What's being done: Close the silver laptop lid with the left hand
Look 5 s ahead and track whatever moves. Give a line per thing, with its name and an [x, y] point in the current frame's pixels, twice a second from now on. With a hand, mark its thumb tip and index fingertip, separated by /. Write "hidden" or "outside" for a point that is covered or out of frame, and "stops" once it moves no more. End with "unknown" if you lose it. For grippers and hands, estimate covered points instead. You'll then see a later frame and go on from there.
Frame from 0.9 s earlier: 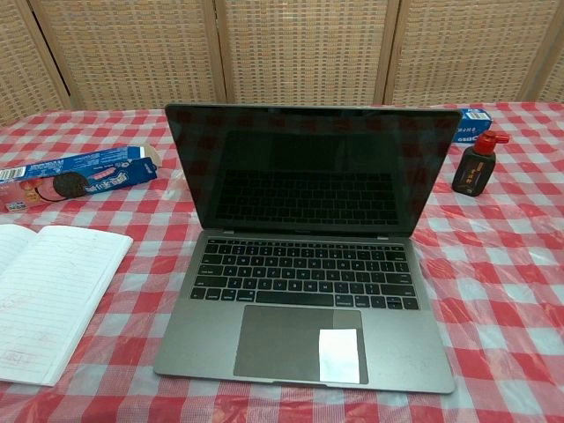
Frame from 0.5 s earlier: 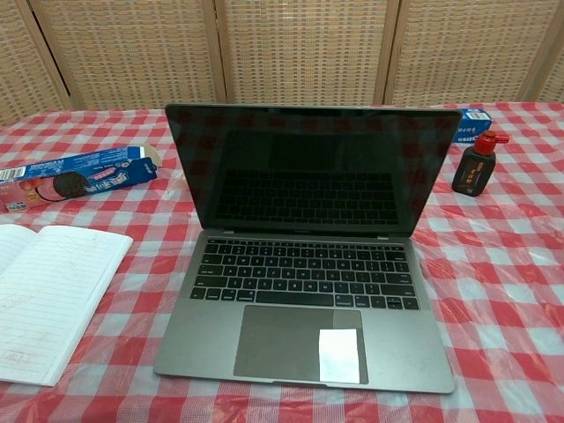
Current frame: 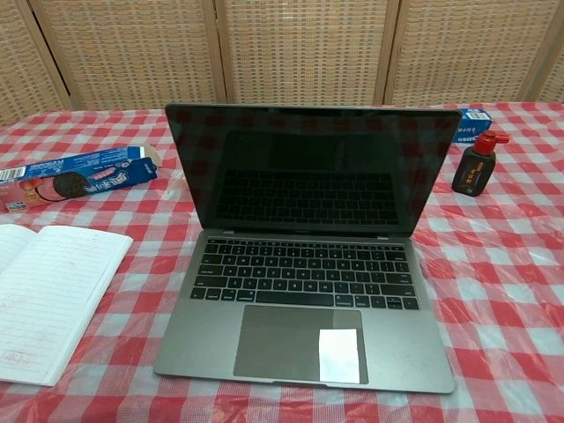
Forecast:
silver laptop: [308, 249] [308, 249] [308, 249] [308, 249] [308, 249] [308, 251] [309, 261] [309, 286] [306, 310] stops
left robot hand: outside outside [7, 45]/[121, 33] [118, 43]/[210, 38] [206, 55]/[273, 74] [262, 70]/[304, 111] [276, 84]/[301, 140] [270, 123]/[293, 189] [248, 188]/[268, 247] [243, 246]/[258, 299] [232, 282]/[244, 330]

